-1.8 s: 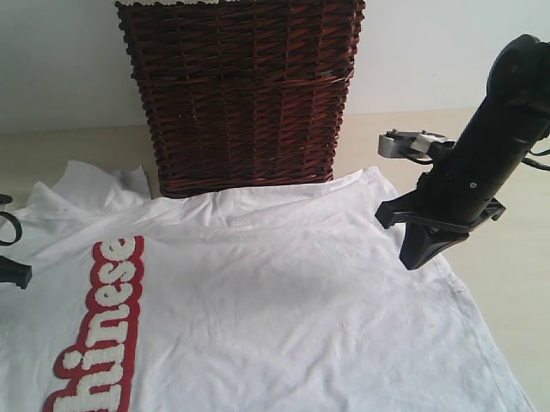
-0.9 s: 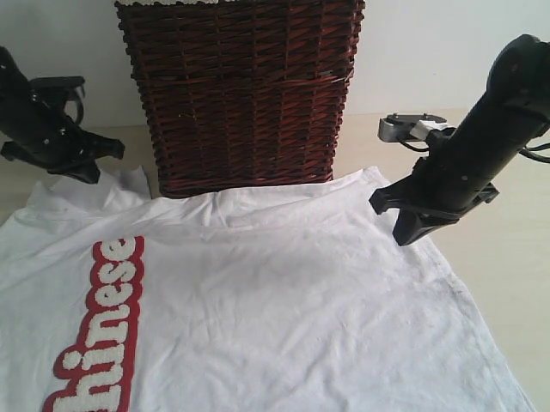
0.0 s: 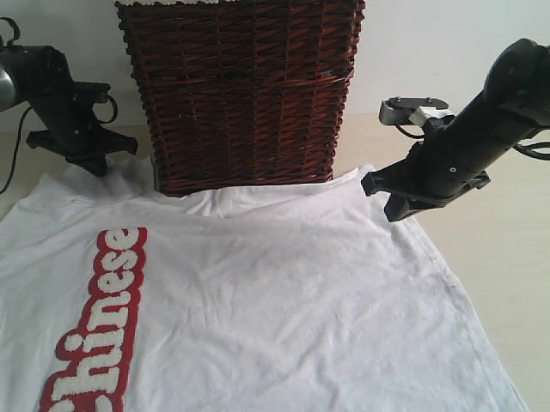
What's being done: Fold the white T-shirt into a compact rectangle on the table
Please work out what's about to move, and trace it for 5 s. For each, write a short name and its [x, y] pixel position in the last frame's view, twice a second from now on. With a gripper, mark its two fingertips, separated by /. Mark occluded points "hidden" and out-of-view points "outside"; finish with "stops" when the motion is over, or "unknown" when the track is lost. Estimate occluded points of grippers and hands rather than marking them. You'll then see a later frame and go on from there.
robot's left gripper: [105, 172]/[105, 172] [72, 176]/[73, 176] [78, 183]/[78, 183] [89, 176]/[89, 176] [72, 163]/[73, 163] outside/[1, 275] outside outside outside stops
robot's right gripper: [388, 217]/[388, 217] [387, 215]/[388, 215] [385, 215]/[386, 215] [385, 215]/[386, 215] [388, 216]/[388, 216] [420, 261]/[423, 261] [412, 227]/[417, 226] [405, 227]/[412, 225] [397, 221]/[405, 219] [385, 225]/[410, 218] [384, 225]/[408, 218]

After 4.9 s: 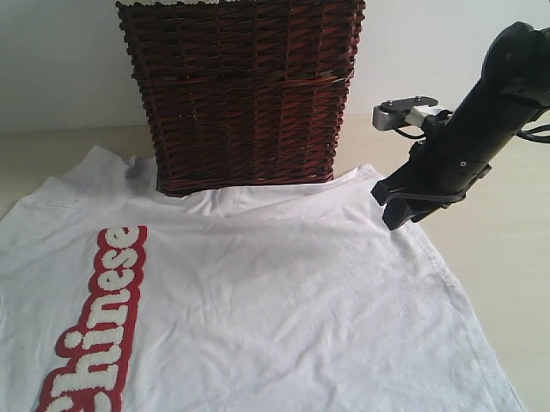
robot's right gripper: [384, 225]/[408, 218] [390, 226]/[414, 217] [392, 224]/[415, 216] [393, 240]/[442, 206] [459, 299]/[432, 237] [453, 294]/[424, 233] [463, 312]/[426, 253] [453, 303]/[421, 243] [455, 310]/[422, 250] [450, 310]/[419, 251] [428, 299]/[406, 242]

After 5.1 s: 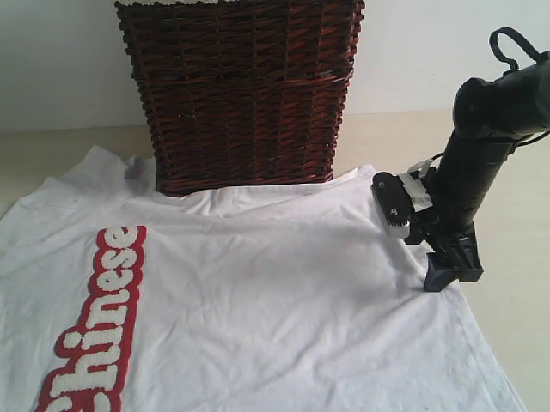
white T-shirt with red lettering: [242, 299] [245, 299] [245, 299] [245, 299] [243, 297] [232, 290] [221, 283] [221, 248] [235, 172] [239, 171] [219, 239]
robot's right gripper: [428, 290]/[411, 246] [426, 268]/[424, 264] [426, 267]/[424, 263] [426, 267]/[424, 263] [424, 267]/[422, 263] [423, 266]/[421, 262] [435, 252]/[434, 248] [453, 155]/[453, 150] [531, 53]/[533, 46] outside [512, 196]/[512, 190]

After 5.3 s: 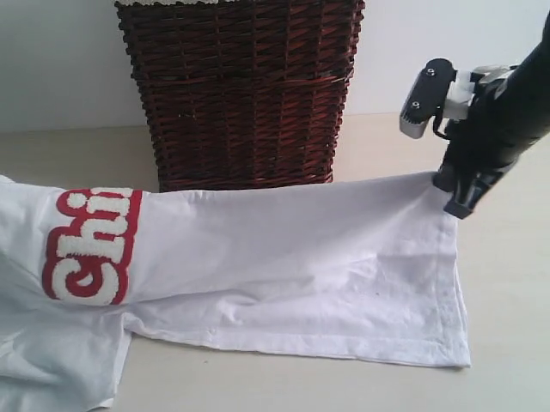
white T-shirt with red lettering: [206, 280] [199, 276] [192, 271] [192, 271] [205, 280] [207, 283] [214, 294] [214, 296] [225, 310] [230, 311] [230, 311]
robot's left gripper: outside outside outside [67, 397]/[67, 398] outside [61, 408]/[61, 409] outside [78, 334]/[78, 334] [73, 329]/[73, 330] outside outside
robot's right gripper: [442, 188]/[444, 184] [402, 137]/[424, 115] [416, 153]/[419, 151] [402, 164]/[403, 164] [401, 164]/[401, 163] [401, 180]/[402, 180] [400, 203]/[401, 203] [416, 276]/[416, 276] [457, 314]/[457, 314] [436, 209]/[436, 209] [421, 191]/[421, 191]

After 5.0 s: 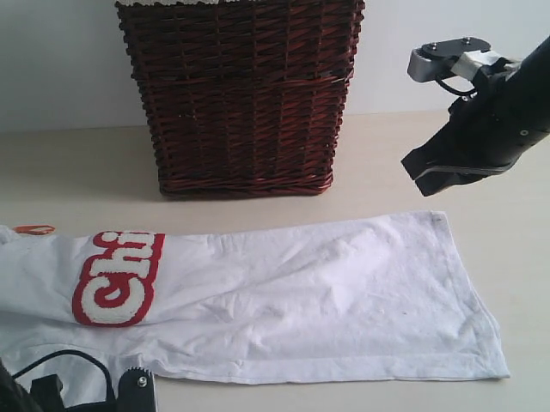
white T-shirt with red lettering: [230, 311] [237, 315] [246, 317] [251, 315] [253, 315] [253, 314] [253, 313] [253, 313] [253, 313] [253, 313] [238, 311]
robot's left gripper: outside outside [91, 280]/[91, 285] [127, 233]/[126, 272] [120, 384]/[121, 384] [92, 298]/[93, 298] outside/[24, 250] outside outside outside [1, 325]/[30, 316]
robot's right gripper: [421, 191]/[421, 191] [420, 190]/[420, 190] [419, 189]/[420, 189] [419, 189]/[419, 189] [415, 190]/[415, 190] [413, 192]/[413, 192] [413, 190]/[413, 190] [415, 105]/[432, 102] outside outside outside

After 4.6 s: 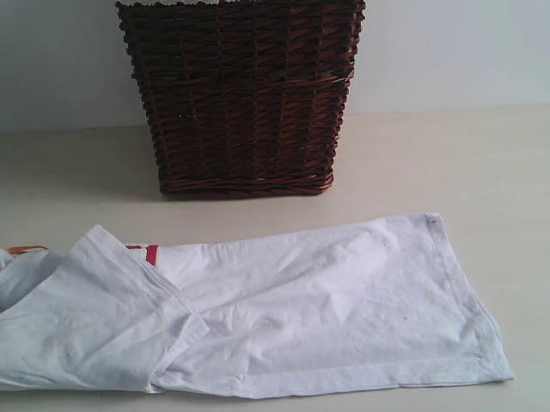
white T-shirt with red lettering: [253, 313] [235, 311] [217, 308] [254, 298] [319, 312] [320, 319] [321, 320] [316, 318] [306, 312] [288, 298] [256, 271]
robot's left gripper: outside/[1, 307] [12, 323]/[20, 320] outside [185, 186]/[193, 187] [412, 263]/[475, 299] [349, 315]/[382, 340] [395, 354]/[421, 383] [446, 336]/[483, 376] [317, 291]/[318, 292] [229, 280]/[229, 281] [237, 248]/[237, 248]

